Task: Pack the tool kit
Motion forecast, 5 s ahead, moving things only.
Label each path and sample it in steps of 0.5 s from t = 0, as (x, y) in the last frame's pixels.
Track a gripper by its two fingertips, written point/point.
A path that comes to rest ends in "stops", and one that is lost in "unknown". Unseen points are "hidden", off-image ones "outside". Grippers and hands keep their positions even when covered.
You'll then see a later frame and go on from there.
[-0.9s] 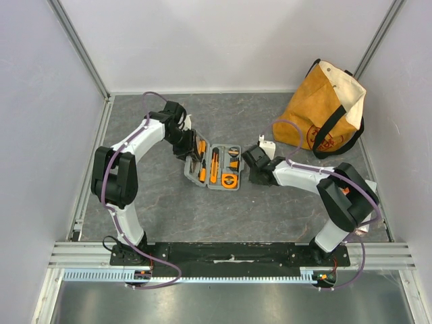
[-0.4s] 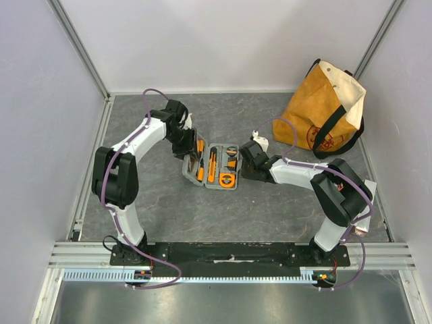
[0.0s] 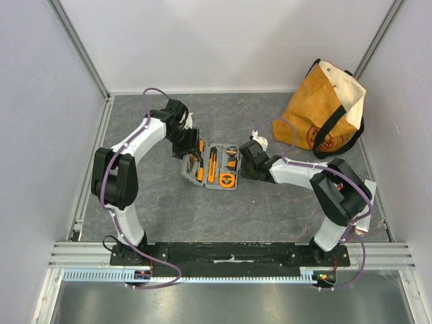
gray plastic tool case: (211, 163) (219, 164) stops
robot's left gripper: (190, 160)/(201, 159) (201, 156)/(211, 155) (211, 159)/(219, 156) (200, 169)/(210, 167) (203, 173)/(212, 172) (204, 173)/(213, 172) (206, 173)/(214, 172) (206, 173)/(215, 172) (204, 170)/(214, 169) (179, 146)/(196, 146) (148, 150)/(171, 151)
robot's right gripper: (240, 173)/(245, 174) (239, 173)/(244, 174) (240, 173)/(245, 174) (242, 174)/(261, 178) (229, 165)/(247, 167) (229, 163)/(240, 165) (226, 161)/(236, 162) (225, 161)/(234, 162) (225, 158)/(235, 159) (250, 135)/(269, 137) (315, 134)/(341, 143)

